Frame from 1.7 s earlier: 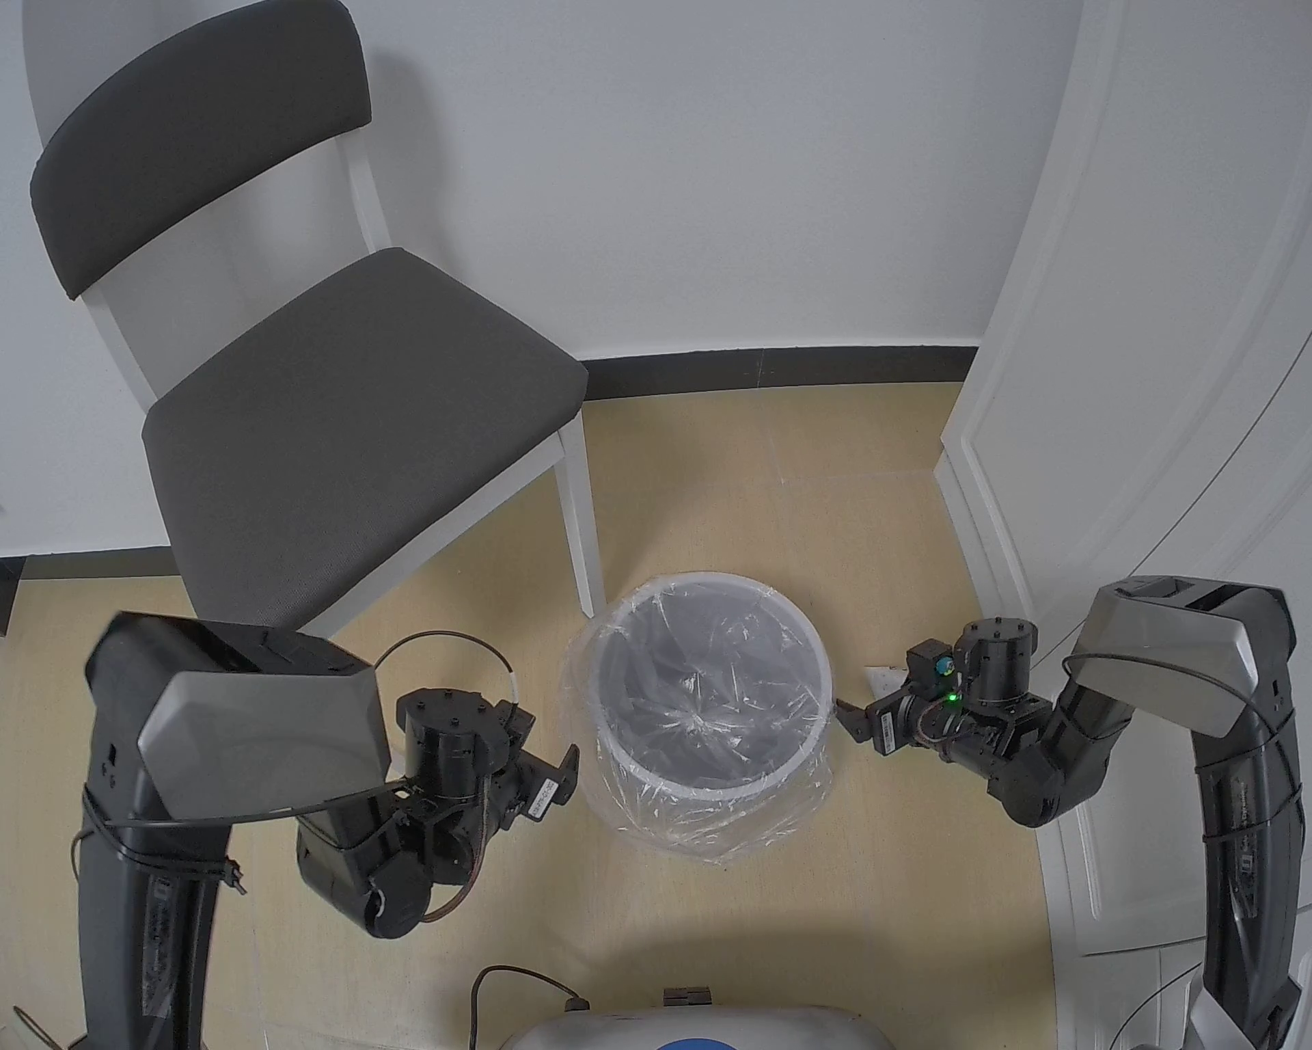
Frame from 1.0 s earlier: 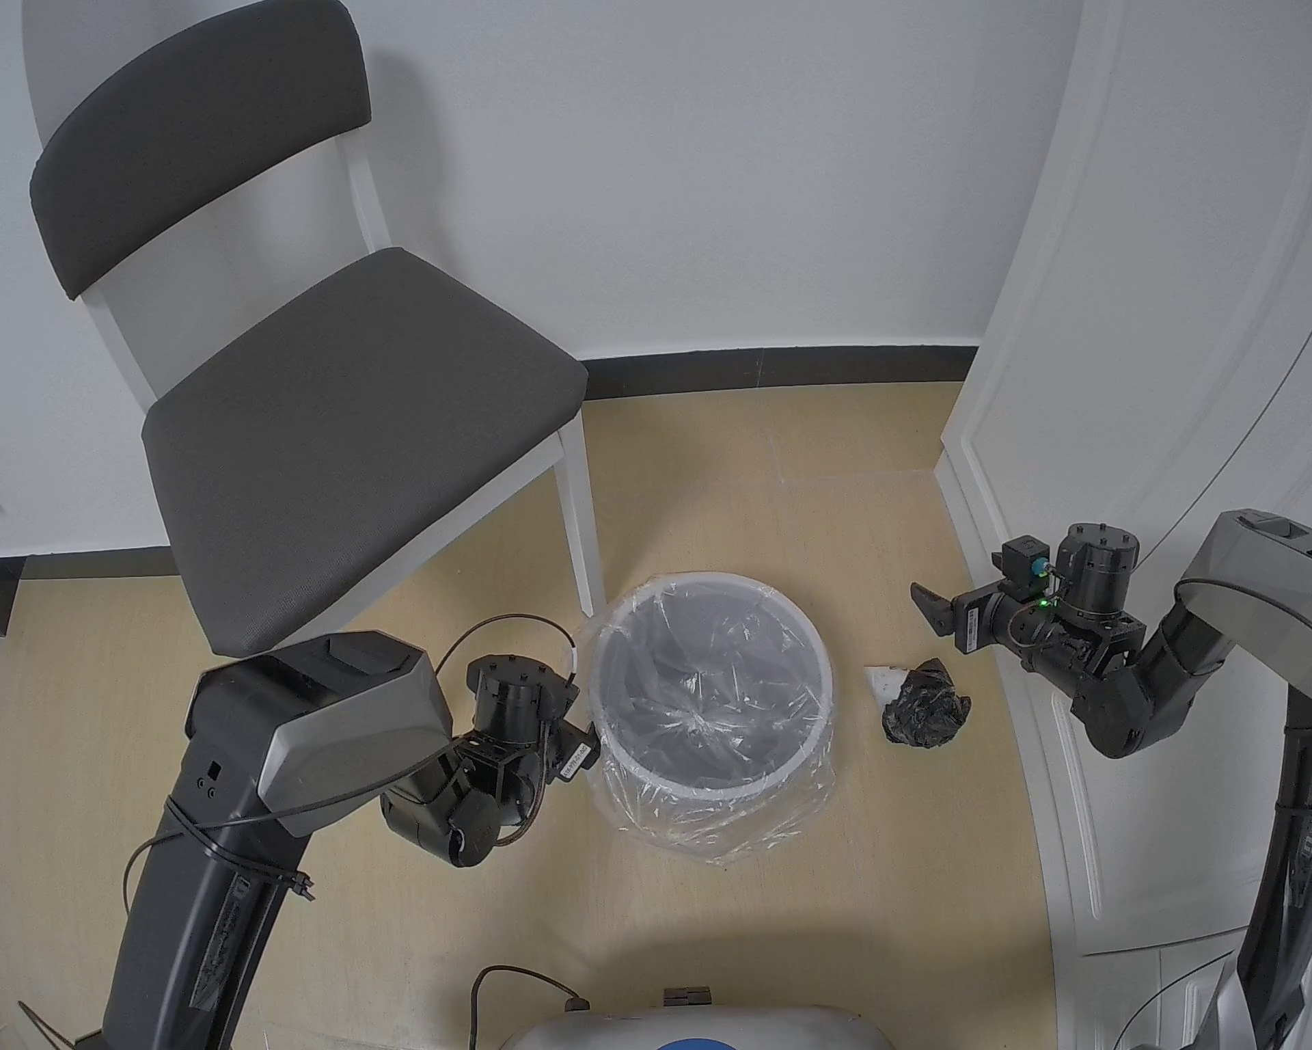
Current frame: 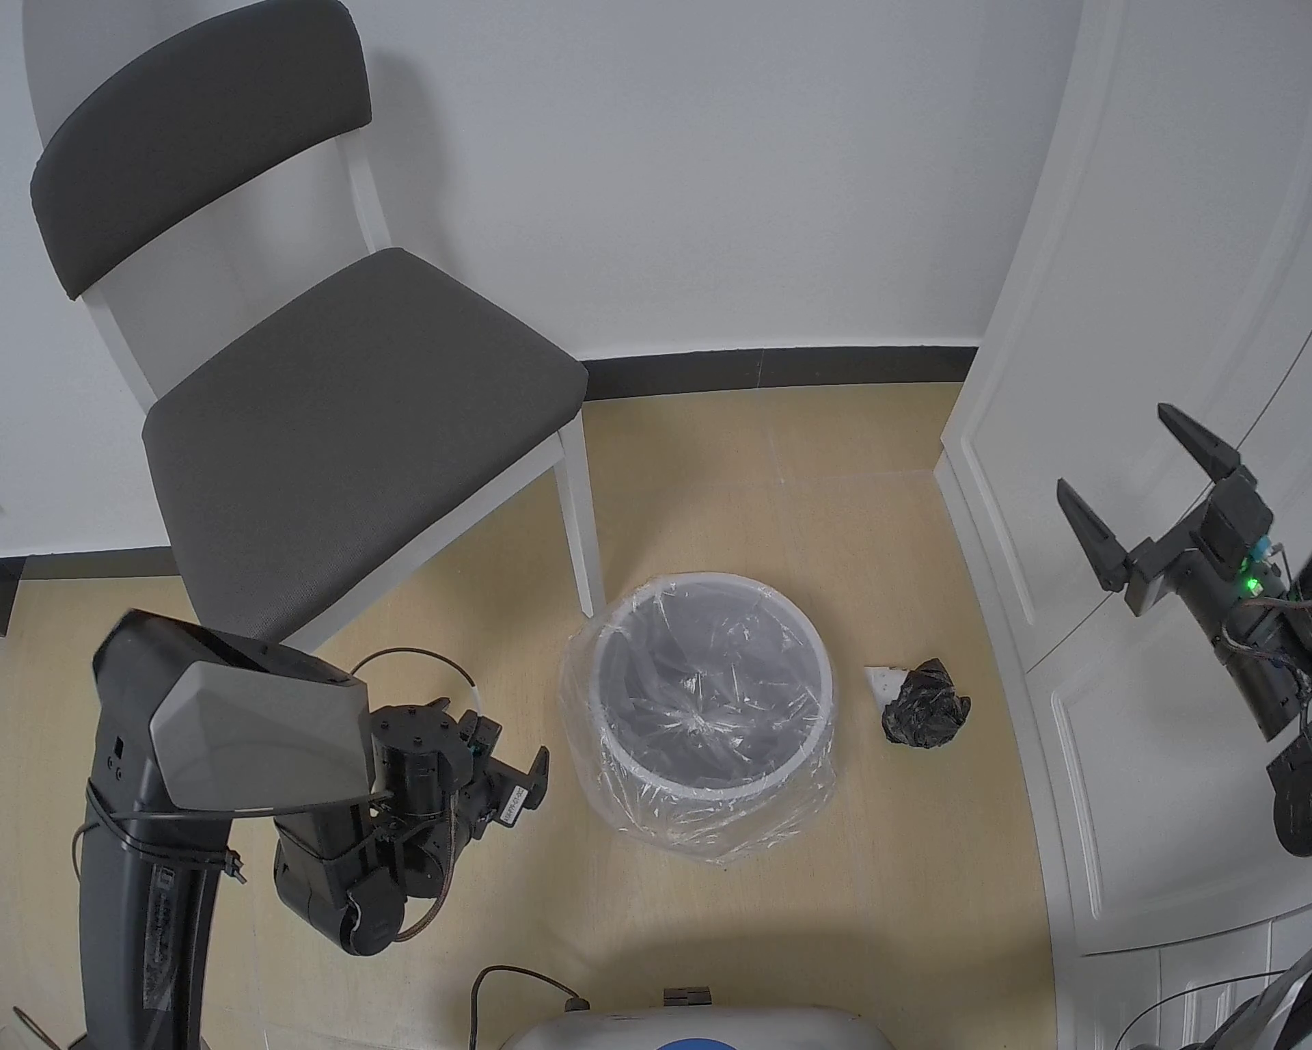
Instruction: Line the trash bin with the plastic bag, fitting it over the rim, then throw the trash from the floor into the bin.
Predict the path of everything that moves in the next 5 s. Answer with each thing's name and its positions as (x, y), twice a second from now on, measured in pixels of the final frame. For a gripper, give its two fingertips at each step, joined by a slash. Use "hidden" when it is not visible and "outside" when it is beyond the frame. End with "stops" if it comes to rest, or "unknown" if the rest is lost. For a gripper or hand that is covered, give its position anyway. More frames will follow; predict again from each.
robot's left gripper: (448, 706)/(539, 753) (440, 674)/(538, 723) (413, 636)/(523, 685) (382, 580)/(506, 620) (333, 546)/(466, 574) (296, 497)/(437, 520) (297, 490)/(441, 516) (300, 498)/(445, 528) (304, 507)/(449, 540) (309, 513)/(455, 549) (311, 520)/(456, 557)
robot's right gripper: (1064, 487)/(1161, 413) (1108, 461)/(1209, 391) (1098, 451)/(1206, 384) (1058, 446)/(1162, 397) (1000, 544)/(1086, 513) (980, 561)/(1061, 553) (961, 653)/(1036, 639) (922, 702)/(993, 693) (909, 707)/(978, 707) (893, 673)/(959, 692) (894, 684)/(960, 704)

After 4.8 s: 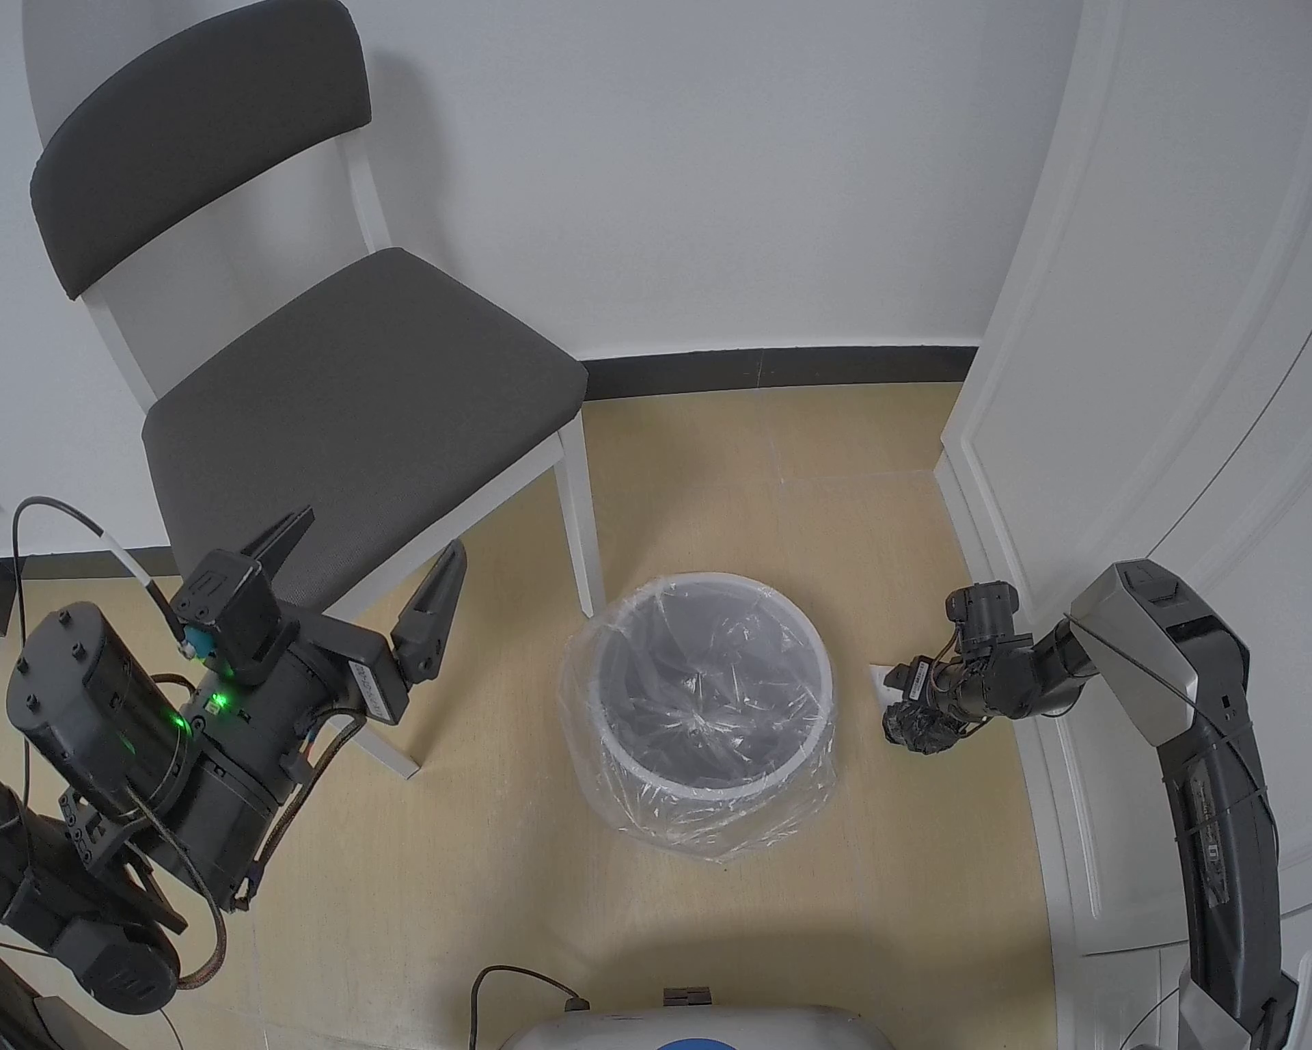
crumpled black plastic with white wrapper: (918, 701) (918, 701) (918, 701) (918, 701) (918, 701) (918, 701) (918, 701) (915, 703) (906, 707) (906, 692) (904, 624)
robot's left gripper: (310, 518)/(456, 554) (311, 520)/(456, 557) (312, 523)/(458, 562) (313, 524)/(459, 563) (315, 525)/(462, 564) (318, 527)/(464, 567) (318, 528)/(464, 568) (318, 528)/(464, 569) (319, 528)/(465, 569) (317, 525)/(464, 566) (268, 474)/(418, 510)
robot's right gripper: (891, 684)/(955, 705) (899, 692)/(967, 709) (910, 707)/(980, 718) (904, 707)/(972, 726) (896, 703)/(963, 726) (893, 705)/(960, 727) (891, 706)/(957, 729) (900, 706)/(947, 722) (920, 716)/(926, 717) (924, 704)/(930, 706) (925, 652)/(931, 653)

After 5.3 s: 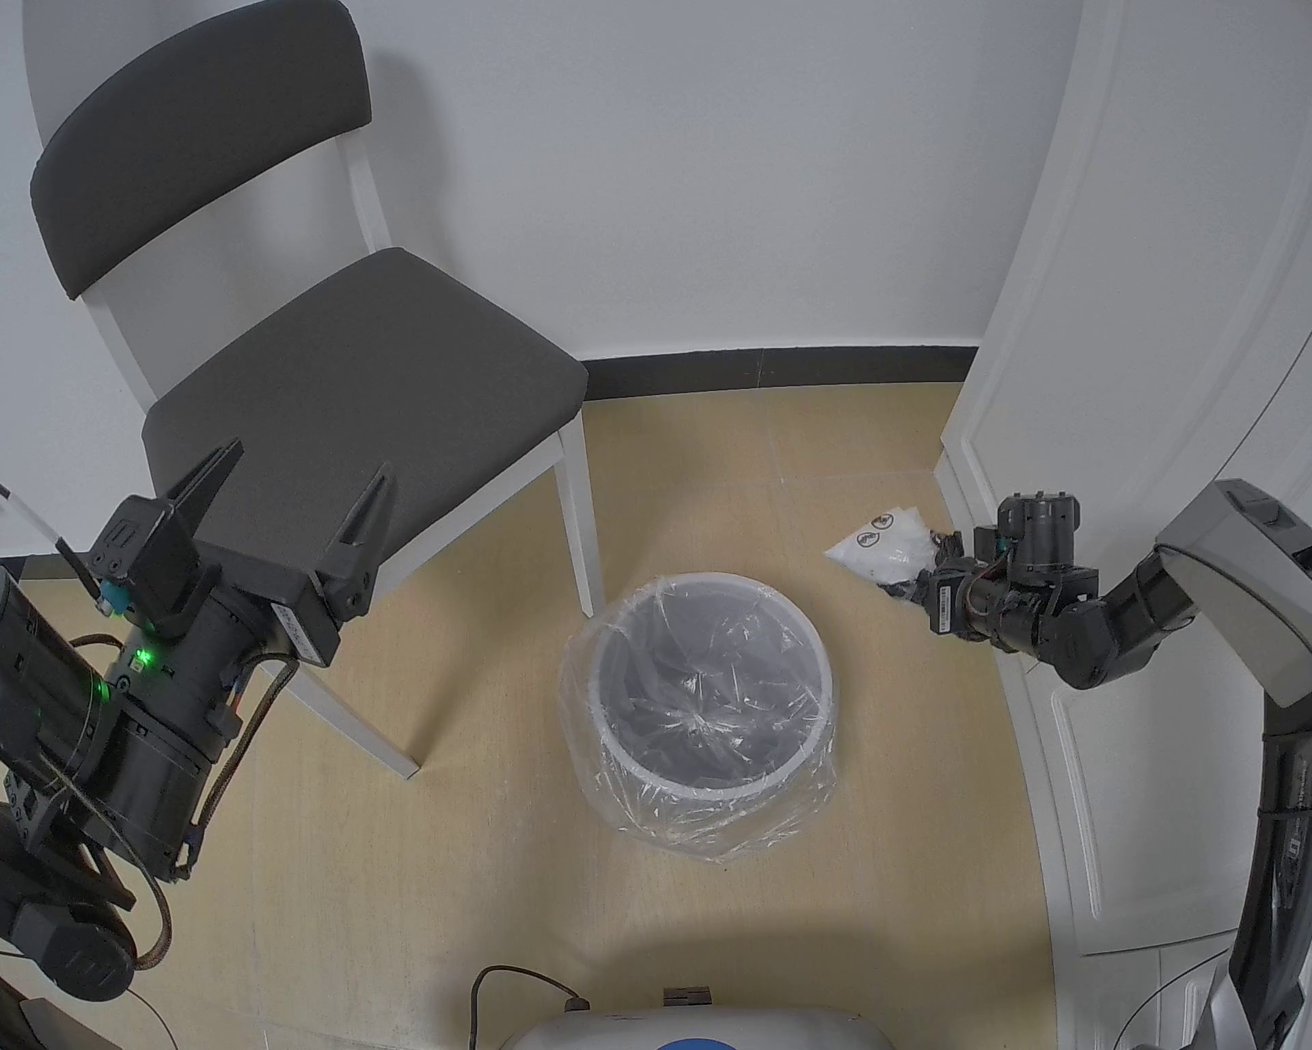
crumpled black plastic with white wrapper: (902, 558) (904, 441) (906, 324) (867, 290) (856, 344) (841, 431) (836, 597) (898, 605) stops
robot's left gripper: (239, 450)/(386, 478) (219, 438)/(362, 460) (222, 440)/(365, 466) (223, 442)/(365, 469) (223, 440)/(365, 467) (222, 439)/(365, 466) (224, 440)/(367, 467) (217, 440)/(356, 465) (221, 448)/(357, 473) (232, 458)/(366, 485) (242, 464)/(374, 492)
robot's right gripper: (943, 585)/(950, 584) (1013, 443)/(1020, 440) (957, 332)/(961, 324) (903, 310)/(906, 303) (891, 349)/(893, 341) (876, 365)/(869, 350) (875, 420)/(810, 343) (927, 489)/(900, 375) (950, 550)/(1001, 456) (940, 605)/(1016, 590) (899, 602)/(960, 607)

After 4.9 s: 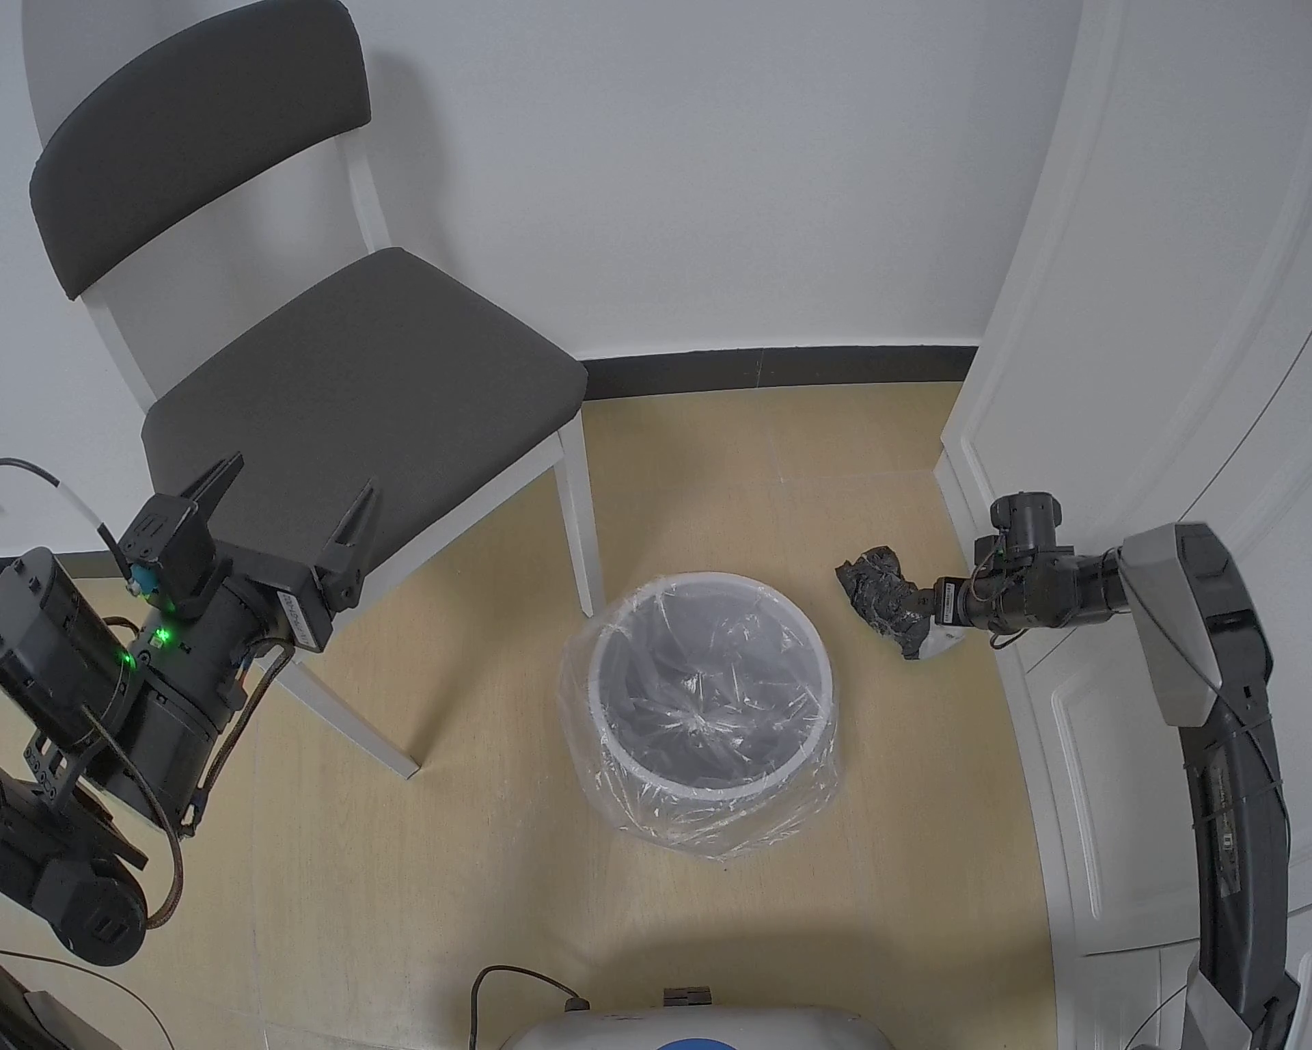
crumpled black plastic with white wrapper: (898, 605) (898, 606) (902, 625) (897, 631) (886, 621) (874, 610) (862, 599) (851, 588) (848, 589) (855, 603) (863, 617)
robot's left gripper: (240, 463)/(373, 491) (285, 461)/(426, 502) (280, 462)/(420, 502) (285, 472)/(427, 517) (283, 467)/(425, 513) (288, 470)/(432, 530) (301, 508)/(446, 606) stops
robot's right gripper: (907, 607)/(970, 611) (905, 598)/(961, 612) (911, 594)/(968, 602) (904, 671)/(960, 662) (907, 678)/(962, 669) (908, 673)/(964, 663) (908, 671)/(965, 661) (907, 648)/(965, 637) (914, 638)/(972, 628) (916, 628)/(973, 618) (901, 626)/(960, 614)

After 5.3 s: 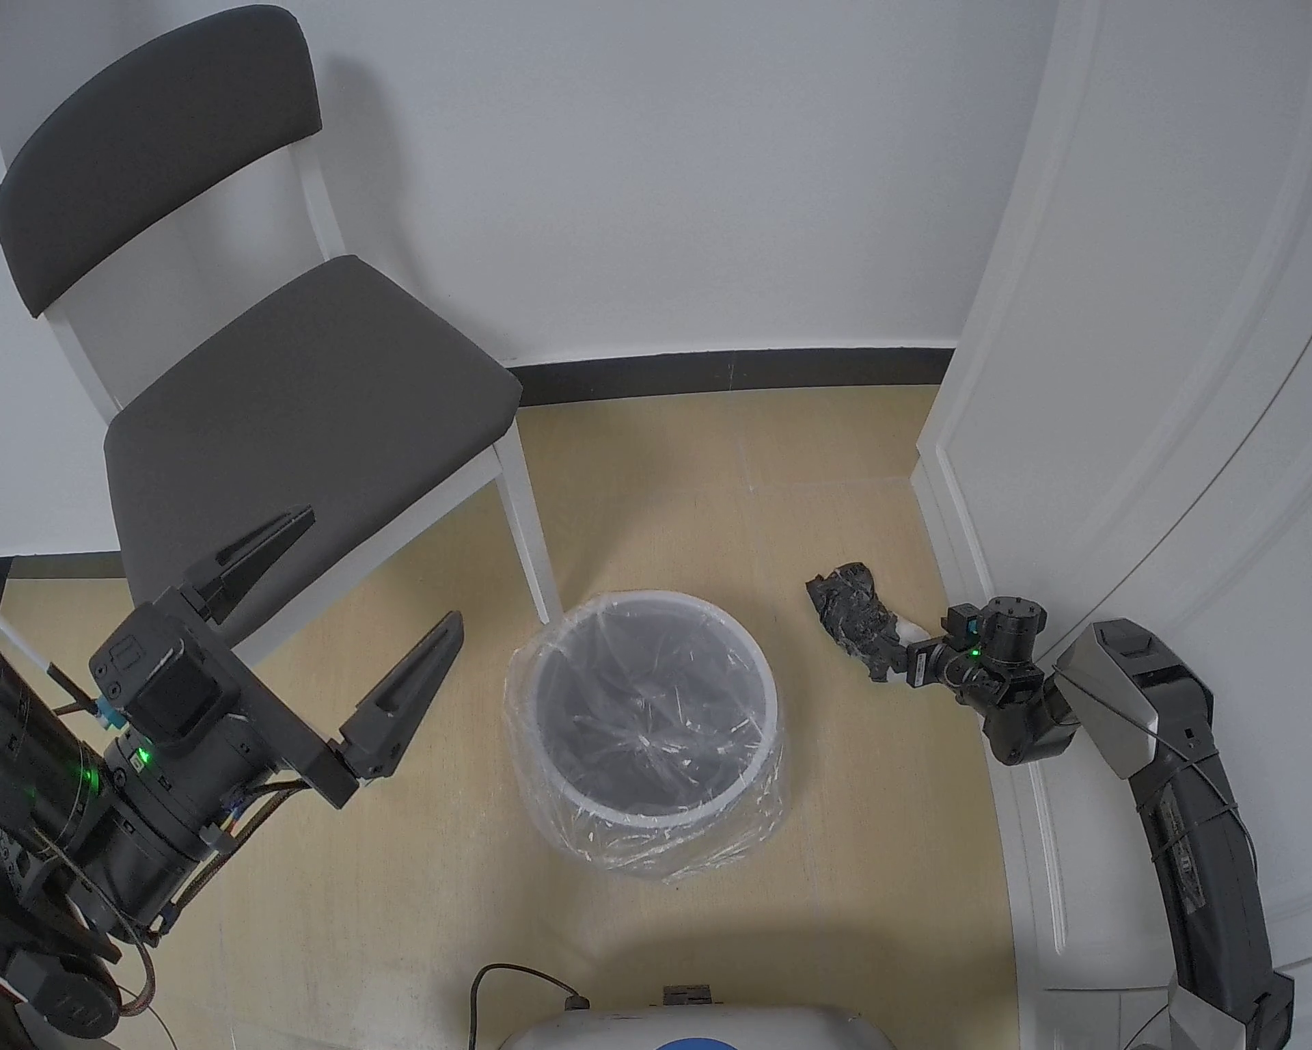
crumpled black plastic with white wrapper: (867, 625) (871, 643) (870, 662) (856, 687) (853, 697) (853, 697) (854, 697) (863, 692) (860, 635) (806, 607) (704, 740)
robot's left gripper: (310, 519)/(454, 625) (312, 528)/(455, 639) (308, 525)/(451, 634) (314, 534)/(455, 644) (321, 543)/(461, 653) (328, 557)/(466, 668) (333, 581)/(471, 698) (314, 562)/(455, 684) (310, 550)/(457, 684) (315, 560)/(461, 707) (296, 550)/(443, 715)
robot's right gripper: (883, 637)/(943, 622) (873, 629)/(933, 602) (880, 640)/(939, 612) (868, 681)/(924, 650) (874, 674)/(930, 646) (873, 653)/(941, 643) (851, 686)/(921, 693) (866, 696)/(908, 701) (880, 657)/(886, 658) (836, 583)/(844, 582) (720, 801)/(728, 793)

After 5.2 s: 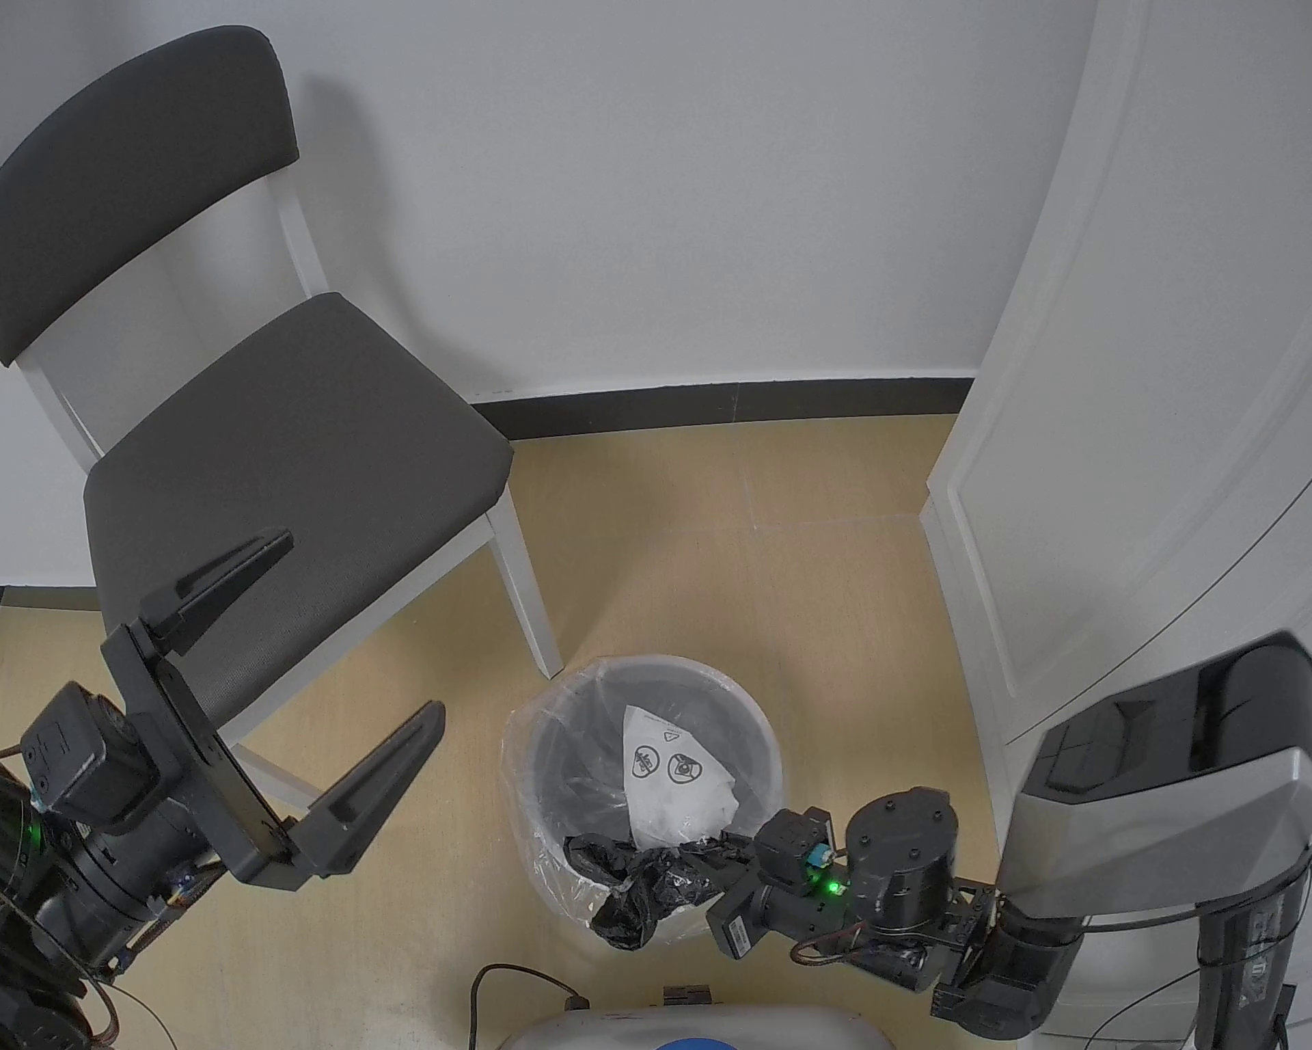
crumpled black plastic with white wrapper: (658, 829) (662, 804) (667, 779) (671, 773) (677, 779) stops
robot's left gripper: (286, 543)/(434, 711) (280, 539)/(429, 709) (279, 538)/(428, 708) (278, 539)/(426, 709) (311, 556)/(455, 715) (359, 541)/(489, 587) (204, 489)/(316, 476) (27, 472)/(105, 435) outside outside outside/(6, 829)
robot's right gripper: (686, 842)/(693, 835) (660, 792)/(668, 786) (637, 771)/(706, 722) (629, 748)/(716, 690) (729, 724)/(825, 667) (960, 649)/(1060, 616) (1136, 513)/(1222, 528) outside outside outside (1277, 837)/outside

